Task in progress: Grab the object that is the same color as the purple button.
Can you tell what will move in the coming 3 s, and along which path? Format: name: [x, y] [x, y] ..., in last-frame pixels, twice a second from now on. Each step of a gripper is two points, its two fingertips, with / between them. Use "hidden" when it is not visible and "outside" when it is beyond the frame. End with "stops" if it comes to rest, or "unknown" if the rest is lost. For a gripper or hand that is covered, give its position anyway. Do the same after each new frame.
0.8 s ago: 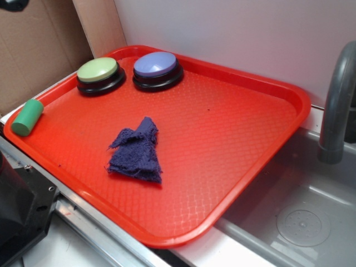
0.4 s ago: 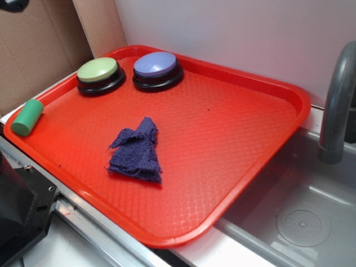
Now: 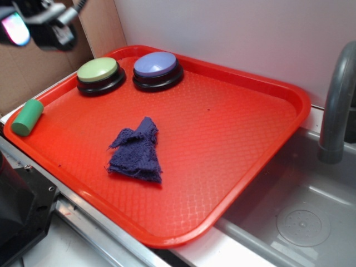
dark purple cloth: [136, 153] [136, 153] [136, 153] [135, 153] [133, 154] [128, 148] [116, 132]
robot's right gripper: [28, 45]/[64, 47] [75, 96]/[118, 91] [107, 128]/[150, 125] [118, 148]/[160, 146] [124, 152]/[160, 149] [129, 150]/[153, 148] [121, 126]/[143, 127]

